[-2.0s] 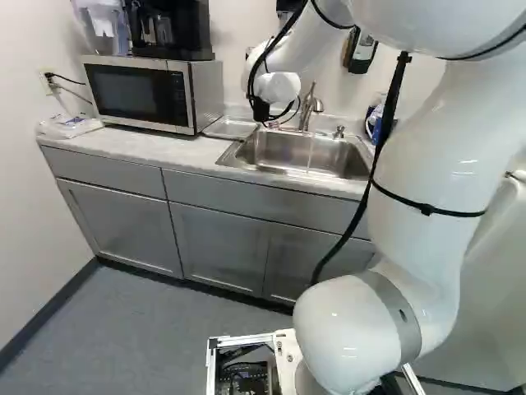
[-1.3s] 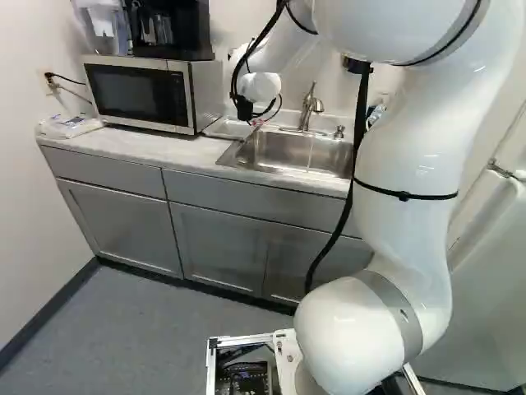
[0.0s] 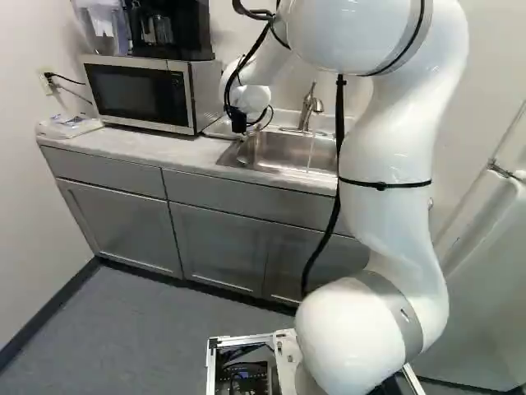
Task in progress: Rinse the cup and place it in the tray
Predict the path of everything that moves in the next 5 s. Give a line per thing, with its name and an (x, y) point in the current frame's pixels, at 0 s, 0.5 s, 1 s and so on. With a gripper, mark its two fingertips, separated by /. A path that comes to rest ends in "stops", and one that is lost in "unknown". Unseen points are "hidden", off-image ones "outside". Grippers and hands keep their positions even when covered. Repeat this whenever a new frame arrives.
black two-finger gripper: (229, 106)/(248, 109) (229, 109)/(248, 111) (223, 109)/(256, 112) (222, 102)/(256, 105) (221, 95)/(256, 98) (224, 87)/(260, 91) (232, 81)/(269, 85) (244, 80)/(280, 85) (256, 81)/(291, 86) (266, 81)/(302, 86) (274, 77)/(309, 82)

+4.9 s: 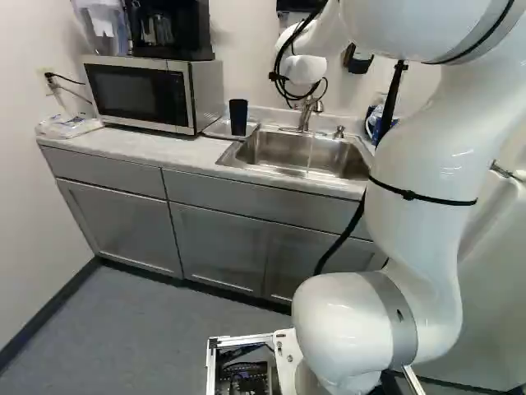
black two-finger gripper: (274, 78)/(309, 83) (274, 72)/(310, 78) (276, 70)/(312, 76) (281, 67)/(317, 73) (284, 67)/(319, 74) (284, 69)/(319, 75) (283, 71)/(318, 78) (282, 73)/(318, 80) stops

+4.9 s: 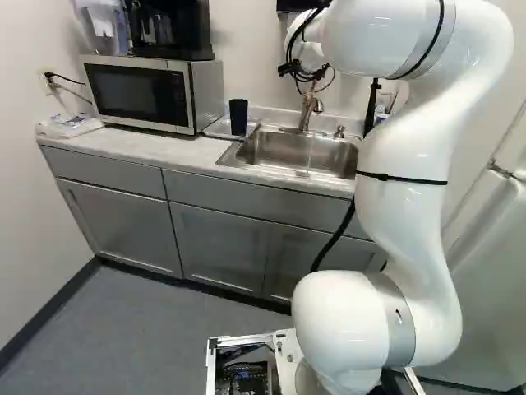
black two-finger gripper: (281, 77)/(316, 83) (281, 77)/(316, 83) (281, 78)/(316, 84) (280, 79)/(315, 86) (279, 81)/(315, 87) (279, 81)/(315, 88) (277, 80)/(313, 86) (271, 78)/(308, 85) (266, 84)/(305, 91) (265, 97)/(305, 105) (270, 112)/(309, 120)

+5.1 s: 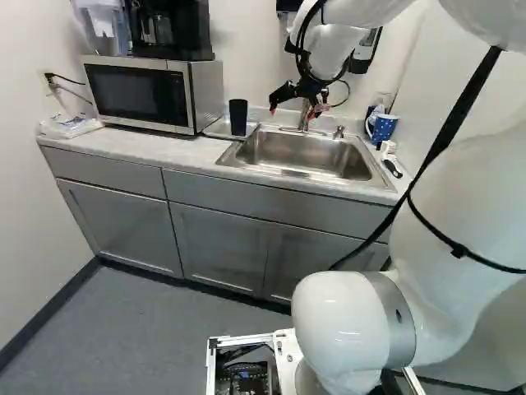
dark blue cup: (238, 118) (238, 118) (238, 118) (239, 117) (239, 117) (240, 116) (243, 114) (246, 112) (246, 110) (236, 109) (230, 107)
metal faucet handle: hidden hidden (310, 91) (310, 91) (310, 91) (310, 91) (310, 90) (310, 90) (306, 89) (292, 87) (284, 86)
black two-finger gripper: (272, 114)/(311, 123) (284, 120)/(324, 128) (294, 123)/(334, 131) stops

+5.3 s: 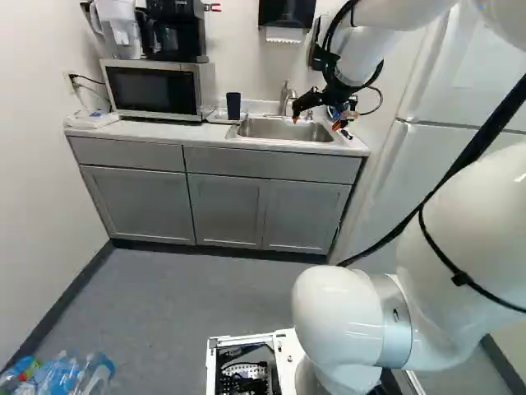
black two-finger gripper: (294, 123)/(334, 131) (294, 123)/(334, 131) (294, 123)/(334, 131) (294, 124)/(334, 132) (294, 127)/(333, 135) (294, 132)/(332, 139) (291, 140)/(330, 147) (287, 150)/(326, 157) (282, 160)/(322, 167) (276, 168)/(317, 175) (272, 174)/(315, 181)

